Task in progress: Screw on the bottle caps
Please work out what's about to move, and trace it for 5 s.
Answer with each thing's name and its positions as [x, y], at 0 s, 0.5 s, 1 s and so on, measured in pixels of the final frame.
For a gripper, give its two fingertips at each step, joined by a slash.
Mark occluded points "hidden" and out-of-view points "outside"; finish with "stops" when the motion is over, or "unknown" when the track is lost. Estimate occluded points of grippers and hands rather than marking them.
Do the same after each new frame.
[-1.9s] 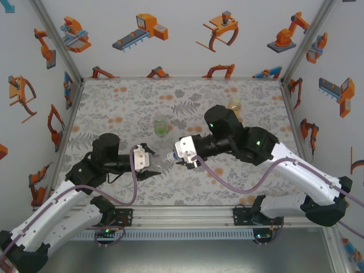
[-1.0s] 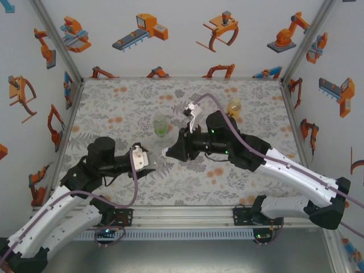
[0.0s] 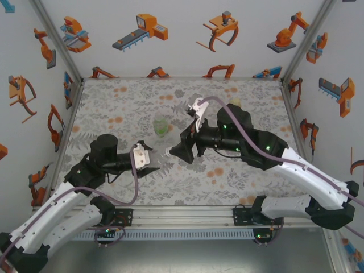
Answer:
robot's right gripper: [168, 140]/[177, 127] [174, 168]/[170, 154] [172, 168]/[168, 155] [171, 165]/[167, 155] [161, 150]/[164, 143] [162, 140]/[168, 140] [160, 136]/[170, 131] [170, 155]/[169, 139] [164, 161]/[160, 148] [162, 157]/[160, 147] [161, 140]/[166, 137]

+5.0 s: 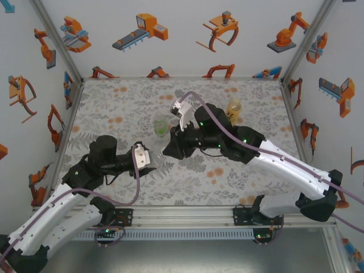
clear plastic bottle: [152, 158] [153, 157] [154, 156] [157, 161] [158, 163] [159, 164] [156, 162] [153, 159] [154, 157] [156, 159] [159, 164]
blue and white cap: [165, 151] [166, 150] [168, 150] [171, 154] [173, 157] [173, 159] [170, 157] [166, 153] [168, 152] [170, 154] [173, 158]
robot's left gripper: [157, 152]/[160, 166] [158, 150]/[160, 164] [158, 150]/[161, 164] [162, 155]/[163, 169] [164, 158]/[164, 172] [164, 160]/[164, 174] [161, 158]/[162, 172] [157, 154]/[159, 168] [158, 151]/[161, 165] [162, 155]/[163, 169] [164, 159]/[164, 173]
robot's right gripper: [160, 142]/[165, 137] [161, 135]/[170, 135] [168, 137]/[175, 127] [173, 161]/[170, 145] [171, 167]/[166, 154] [169, 166]/[165, 157] [164, 154]/[166, 146] [166, 138]/[172, 138] [166, 134]/[175, 127] [165, 162]/[163, 145] [170, 167]/[166, 154]

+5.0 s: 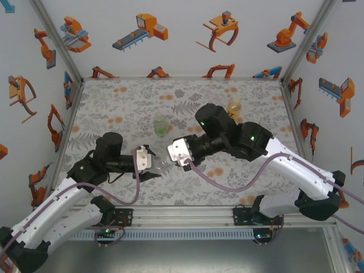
clear plastic bottle: [159, 164] [159, 164] [158, 165] [154, 162] [151, 159] [151, 158] [155, 155] [169, 145] [198, 126] [206, 121] [205, 120]
blue and white cap: [173, 158] [173, 159] [172, 160] [169, 156] [165, 153] [164, 152] [168, 149] [182, 139] [202, 117] [207, 110] [206, 109]
robot's left gripper: [164, 159]/[164, 174] [164, 160]/[164, 174] [163, 160]/[163, 175] [157, 156]/[159, 170] [156, 153]/[158, 167] [156, 151]/[159, 165] [156, 148]/[160, 166] [155, 143]/[161, 168] stops
robot's right gripper: [170, 167]/[166, 155] [170, 169]/[165, 157] [167, 167]/[164, 157] [161, 148]/[165, 143] [166, 139]/[172, 140] [163, 139]/[169, 140] [164, 138]/[170, 139] [182, 126]/[189, 126] [200, 103]/[207, 102] stops

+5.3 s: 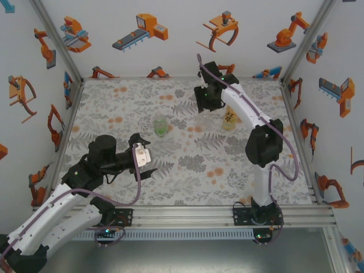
bottle with green label: [161, 125] [161, 125] [161, 125] [161, 125] [161, 125] [162, 124] [165, 142] [157, 151] [154, 152] [150, 145] [149, 142]
robot's left gripper: [154, 143]/[161, 167] [151, 137]/[160, 161] [132, 124]/[150, 142] [130, 123]/[148, 140] [131, 123]/[149, 140] [137, 126]/[153, 145] [148, 134]/[158, 159] [155, 141]/[160, 164] [157, 148]/[159, 162] [153, 142]/[158, 155] [149, 138]/[155, 150]
robot's right gripper: [198, 102]/[208, 101] [193, 96]/[204, 94] [165, 112]/[181, 102] [150, 120]/[165, 110] [152, 119]/[160, 114] [153, 115]/[161, 108] [163, 142]/[164, 129] [151, 155]/[150, 141] [149, 156]/[147, 141] [169, 140]/[177, 121] [194, 132]/[205, 129]

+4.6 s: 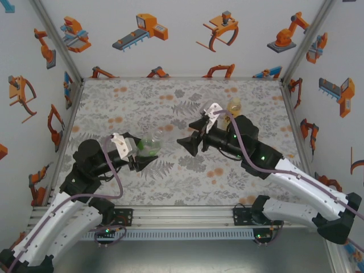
robot's right gripper: [178, 131]/[188, 119] [194, 134]/[205, 132] [192, 135]/[203, 133] [194, 135]/[200, 134] [188, 144]/[194, 142] [190, 160]/[198, 158] [189, 159]/[197, 157] [190, 160]/[197, 158] [193, 161]/[197, 159] [193, 157]/[197, 157] [196, 154]/[205, 155]

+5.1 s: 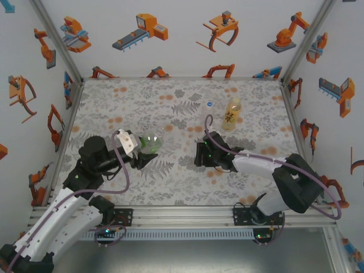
bottle with green label: [151, 141] [151, 141] [151, 141] [152, 141] [156, 144] [164, 156] [166, 163] [165, 165] stops
translucent white cap: hidden hidden [200, 167] [200, 167] hidden [192, 152] [188, 156] [185, 158] stops
robot's left gripper: [152, 138]/[157, 150] [152, 138]/[157, 150] [151, 138]/[157, 150] [151, 138]/[157, 150] [157, 140]/[161, 152] [167, 155]/[167, 168] [168, 161]/[167, 174] stops
robot's right gripper: [197, 154]/[206, 154] [196, 158]/[205, 157] [196, 157]/[204, 155] [196, 156]/[203, 154] [192, 144]/[198, 140] [186, 152]/[187, 143] [184, 158]/[183, 147] [181, 162]/[179, 152] [181, 164]/[179, 154] stops

